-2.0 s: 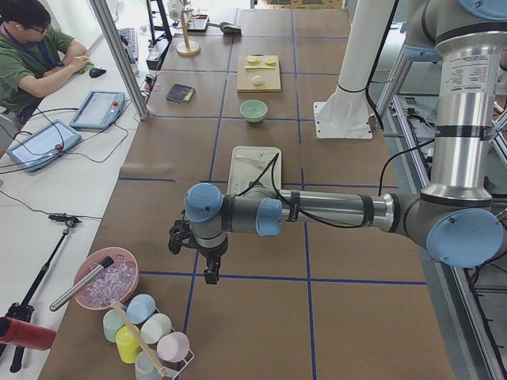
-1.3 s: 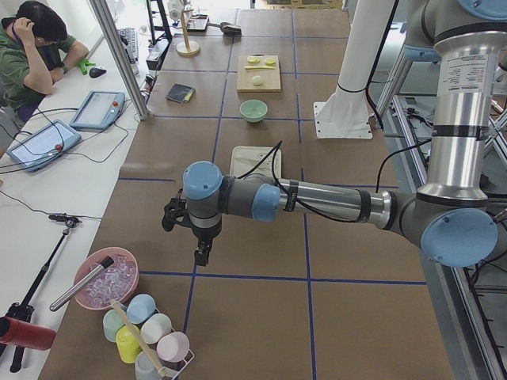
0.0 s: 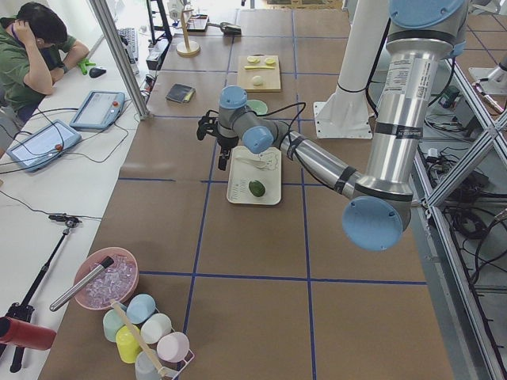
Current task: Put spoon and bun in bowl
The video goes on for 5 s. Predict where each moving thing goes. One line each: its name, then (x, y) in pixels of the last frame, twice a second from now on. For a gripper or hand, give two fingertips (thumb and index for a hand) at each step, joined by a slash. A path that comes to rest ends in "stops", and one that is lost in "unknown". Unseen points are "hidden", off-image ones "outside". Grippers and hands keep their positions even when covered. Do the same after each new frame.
white spoon: (253, 162) (253, 162) (253, 162) (253, 162) (253, 162) (253, 161) (253, 160) (251, 155) (247, 143) (243, 131) (242, 124)
left gripper: (222, 170)/(223, 168) (231, 168)/(232, 166) (241, 167)/(241, 164) (248, 166)/(249, 163) (248, 166)/(249, 163) (248, 164)/(249, 162) (248, 163)/(249, 160) (247, 158)/(248, 155) (244, 145)/(245, 143) (241, 133)/(242, 131) (240, 126)/(241, 124)
right gripper: outside outside outside (242, 21)/(243, 19) (242, 25)/(243, 22) (243, 26)/(244, 24) (244, 28)/(244, 25) (245, 33)/(246, 31) (248, 48)/(249, 45) (251, 62)/(251, 59) (255, 71)/(256, 69)
hand on the left: (29, 31)/(28, 22) (27, 32)/(23, 24) (25, 33)/(18, 27) (24, 33)/(15, 28) (24, 32)/(16, 24) (27, 32)/(19, 23) (30, 32)/(22, 23) (31, 32)/(24, 23) (28, 33)/(20, 25) (27, 33)/(18, 26) (32, 34)/(26, 25)

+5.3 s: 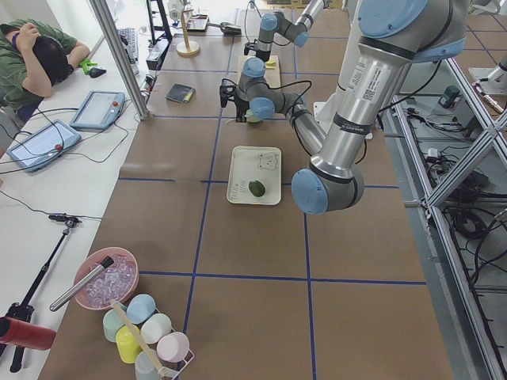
left gripper: (239, 122)/(240, 120) (239, 119)/(240, 116) (239, 116)/(240, 113) (241, 114)/(242, 111) (244, 112)/(244, 110) (232, 122)/(233, 119) (218, 134)/(219, 131) (204, 146)/(206, 144) (195, 163)/(197, 160) (187, 183)/(189, 180) (182, 211)/(184, 207)
right gripper: (257, 77)/(258, 74) (257, 79)/(257, 77) (255, 79)/(256, 76) (253, 73)/(254, 71) (251, 68)/(252, 65) (252, 76)/(252, 74) (253, 88)/(254, 85) (254, 99)/(255, 97) (254, 99)/(255, 97) (253, 95)/(254, 93) (250, 84)/(250, 82)
hand on the left: (35, 35)/(31, 25) (28, 34)/(20, 26) (25, 34)/(17, 27) (29, 34)/(26, 25) (34, 34)/(36, 23) (36, 34)/(38, 23) (37, 33)/(38, 23) (38, 32)/(39, 23) (39, 33)/(41, 26) (39, 33)/(41, 28) (38, 31)/(37, 25)

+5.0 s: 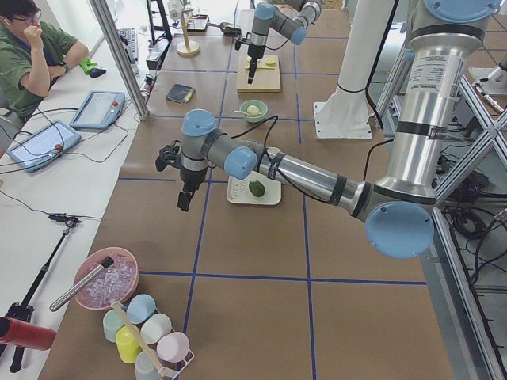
green-handled reacher stick: (85, 66) (89, 63) (92, 62) (94, 62) (93, 60) (89, 57) (86, 53) (84, 50) (82, 46) (79, 45) (78, 44)
left gripper: (182, 211)/(184, 208) (188, 253)/(191, 250) (194, 274)/(197, 270) (200, 280)/(202, 276) (203, 282)/(205, 278) stops
right gripper: (250, 84)/(250, 82) (239, 52)/(240, 49) outside outside outside outside outside outside outside outside outside
hand on the left: (38, 31)/(36, 25) (71, 54)/(75, 54) (88, 65)/(94, 67) (95, 67)/(103, 70) (94, 67)/(101, 71) (89, 65)/(95, 70) (84, 64)/(89, 69) stops
hand on the right: (50, 69)/(48, 74) (56, 71)/(51, 77) (58, 72)/(53, 78) (58, 72)/(53, 78) (59, 72)/(53, 78) (59, 72)/(54, 78) (61, 71)/(55, 76) (68, 62)/(64, 67) (74, 55)/(71, 60) stops

